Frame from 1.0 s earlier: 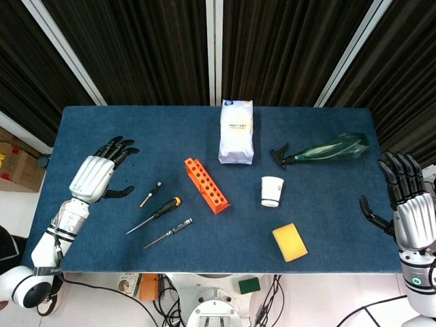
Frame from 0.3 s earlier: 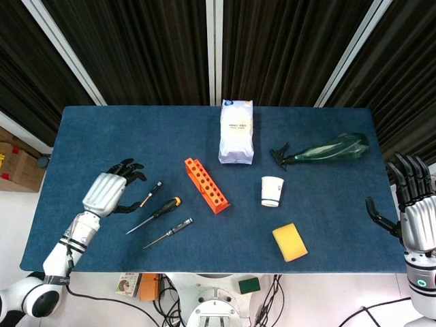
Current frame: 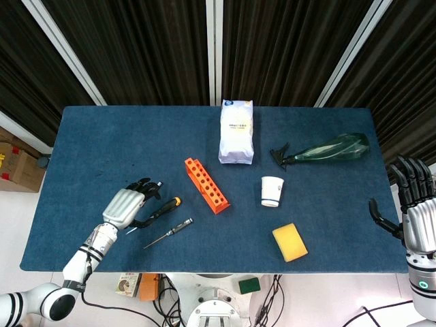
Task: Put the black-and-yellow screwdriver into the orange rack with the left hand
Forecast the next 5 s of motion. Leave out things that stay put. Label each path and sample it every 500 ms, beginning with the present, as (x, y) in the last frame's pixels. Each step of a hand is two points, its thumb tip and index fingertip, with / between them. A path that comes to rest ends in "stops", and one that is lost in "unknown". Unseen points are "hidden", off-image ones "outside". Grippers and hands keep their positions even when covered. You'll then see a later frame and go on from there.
black-and-yellow screwdriver: (155, 215) (155, 215) (155, 215) (155, 215) (154, 216) (150, 215) (155, 207) (165, 190) (181, 172) (195, 164) (197, 163)
left robot hand: (151, 221)/(160, 198) (167, 215)/(168, 193) (169, 214)/(167, 196) (169, 212)/(169, 200) (168, 213)/(170, 202) (161, 215)/(163, 204) (158, 211)/(162, 204) (165, 195)/(169, 190) (181, 177)/(183, 169) (195, 167)/(197, 159) (198, 167)/(200, 158)

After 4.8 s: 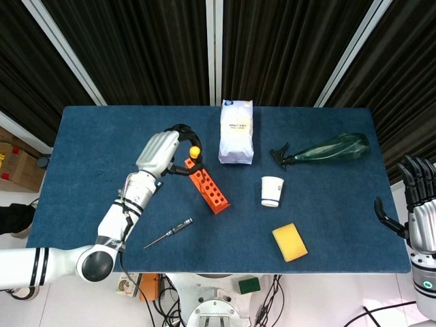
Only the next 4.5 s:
black-and-yellow screwdriver: (198, 162) (196, 164) (195, 165) (196, 169) (198, 174) (199, 177) (200, 181) (201, 182) (202, 179) (202, 178)
left robot hand: (198, 166)/(200, 158) (197, 167)/(199, 159) (196, 168)/(197, 160) (196, 172)/(198, 163) (198, 178)/(201, 169) (199, 182)/(202, 172) (200, 185)/(203, 175) (202, 187)/(206, 175) (202, 186)/(209, 162) (174, 181)/(182, 152)
right robot hand: (377, 198)/(399, 164) (376, 198)/(396, 164) (375, 198)/(394, 163) (374, 197)/(393, 163) (375, 196)/(394, 161) (375, 195)/(393, 160) (376, 194)/(394, 159) (379, 195)/(397, 160) (381, 194)/(402, 160) (388, 197)/(409, 163)

